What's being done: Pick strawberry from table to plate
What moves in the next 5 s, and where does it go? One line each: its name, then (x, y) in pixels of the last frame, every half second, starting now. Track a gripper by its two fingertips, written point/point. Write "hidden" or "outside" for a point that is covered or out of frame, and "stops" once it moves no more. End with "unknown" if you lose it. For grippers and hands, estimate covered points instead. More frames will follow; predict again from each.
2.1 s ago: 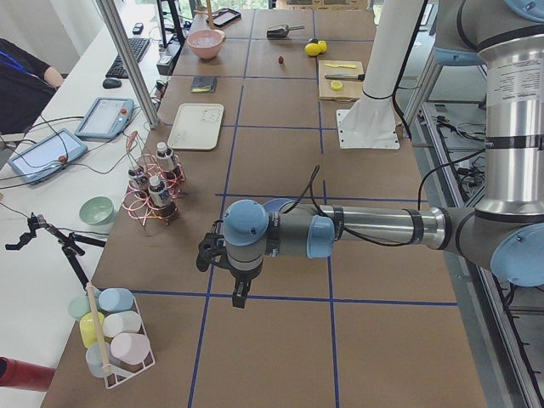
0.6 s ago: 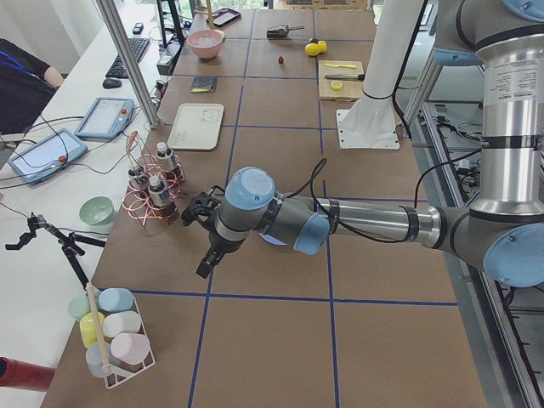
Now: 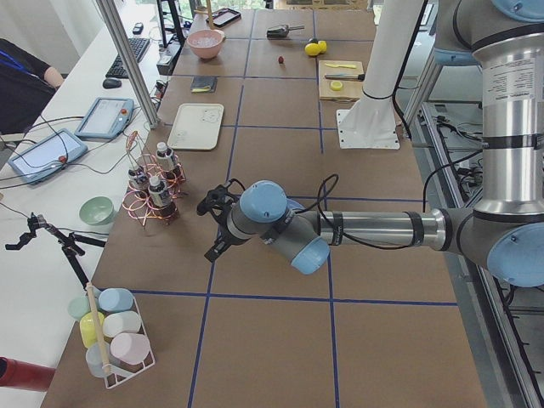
blue plate: (282, 221) (282, 221) (282, 221) (282, 221) (281, 213) (280, 195) (272, 150) (270, 127) (274, 125) stops
robot's left gripper: (212, 254)/(233, 232) (243, 254)/(258, 232) (263, 253)/(271, 233) (272, 249)/(277, 235) (275, 244)/(277, 239) (270, 216)/(270, 215) (261, 164)/(261, 163) (272, 137)/(272, 136) (274, 137)/(274, 136) (274, 139)/(274, 137) (269, 144)/(271, 134)

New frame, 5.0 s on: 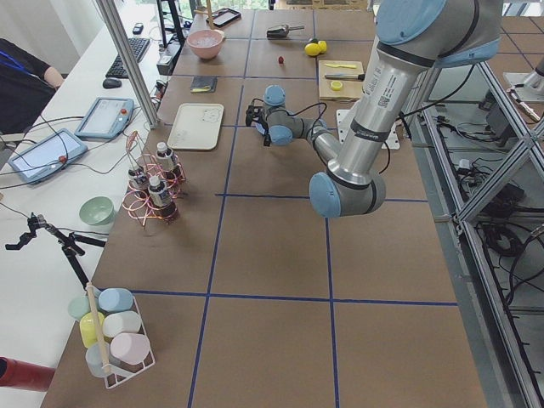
red strawberry: (280, 60) (280, 60) (280, 60) (280, 60) (280, 60) (280, 60) (280, 60) (280, 60) (280, 60) (279, 64) (275, 74)
robot's left gripper: (268, 145)/(270, 134) (233, 163)/(244, 147) (187, 218)/(204, 201) (207, 291)/(222, 262) (236, 299)/(247, 268) (234, 293)/(246, 263) stops
robot's right gripper: (272, 14)/(271, 8) (266, 12)/(263, 6) (262, 17)/(257, 12) (263, 25)/(257, 21) (269, 38)/(265, 33) (276, 58)/(272, 50) (279, 65)/(275, 58) (281, 66)/(277, 60) (282, 67)/(278, 62) (282, 67)/(280, 64) (275, 78)/(274, 76)

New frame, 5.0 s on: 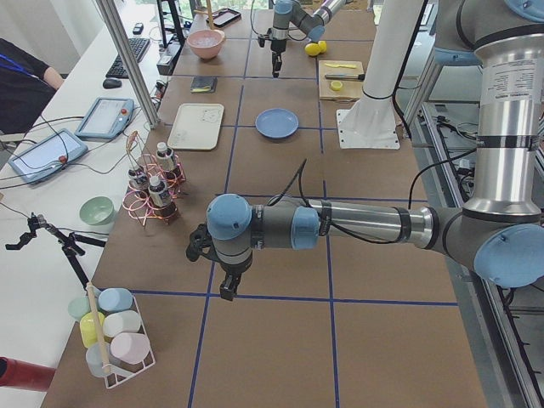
red strawberry: (275, 74) (275, 103) (275, 118) (276, 121) stops
robot's left gripper: (233, 293)/(245, 262) (233, 292)/(245, 262) (233, 292)/(245, 262) (233, 292)/(245, 262) (233, 293)/(245, 263) (234, 294)/(246, 264) (234, 295)/(246, 264) (237, 299)/(248, 268) stops
robot's right gripper: (275, 80)/(274, 77) (273, 110)/(272, 106) (275, 127)/(275, 123) (276, 129)/(276, 125) (276, 129)/(276, 121) (265, 104)/(265, 93) (247, 52)/(244, 42) (258, 15)/(254, 5) (274, 6)/outside (281, 7)/outside (281, 8)/(280, 0)

